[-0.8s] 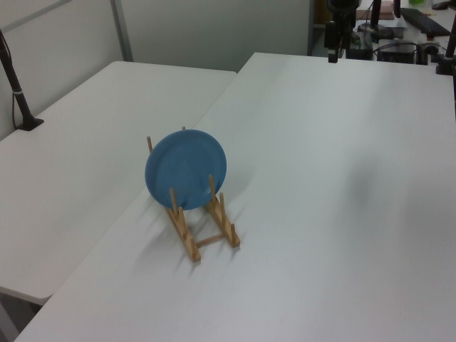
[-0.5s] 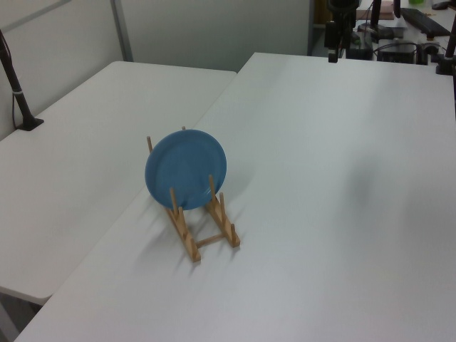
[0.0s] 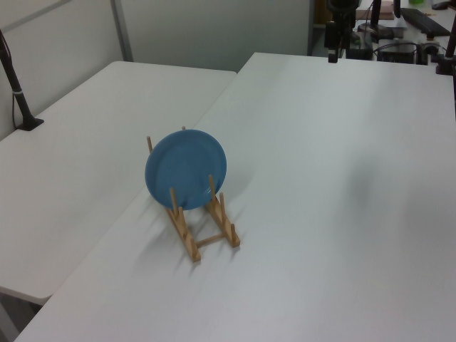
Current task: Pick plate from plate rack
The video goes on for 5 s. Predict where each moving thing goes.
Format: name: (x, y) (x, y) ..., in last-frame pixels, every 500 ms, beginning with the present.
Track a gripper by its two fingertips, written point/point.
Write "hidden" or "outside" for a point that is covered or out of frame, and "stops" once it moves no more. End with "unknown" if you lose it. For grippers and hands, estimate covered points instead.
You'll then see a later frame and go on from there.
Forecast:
blue plate: (186, 170) (186, 170) (186, 170) (186, 170) (186, 170) (186, 170) (187, 165) (185, 151) (187, 110) (236, 106) (309, 126)
gripper: (345, 50)/(333, 63) (325, 50)/(315, 63) (286, 63)/(274, 81) (262, 88)/(245, 113) (238, 117)/(220, 142) (229, 118)/(211, 141) (218, 134)/(216, 137) (215, 127)/(214, 129) (216, 81)/(215, 82) (246, 77)/(245, 78) (319, 99)/(319, 99)

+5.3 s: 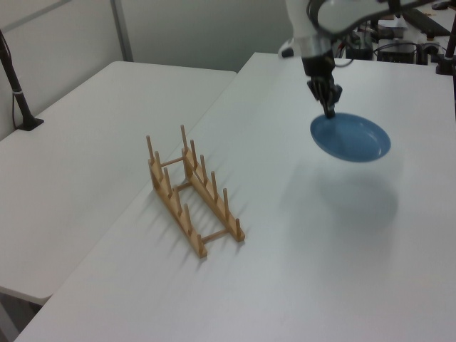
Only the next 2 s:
blue plate: (351, 138) (353, 163) (354, 172) stops
gripper: (330, 118)/(331, 118) (331, 147)/(332, 148) (330, 154)/(334, 156) (314, 112)/(323, 126) (327, 66)/(323, 81)

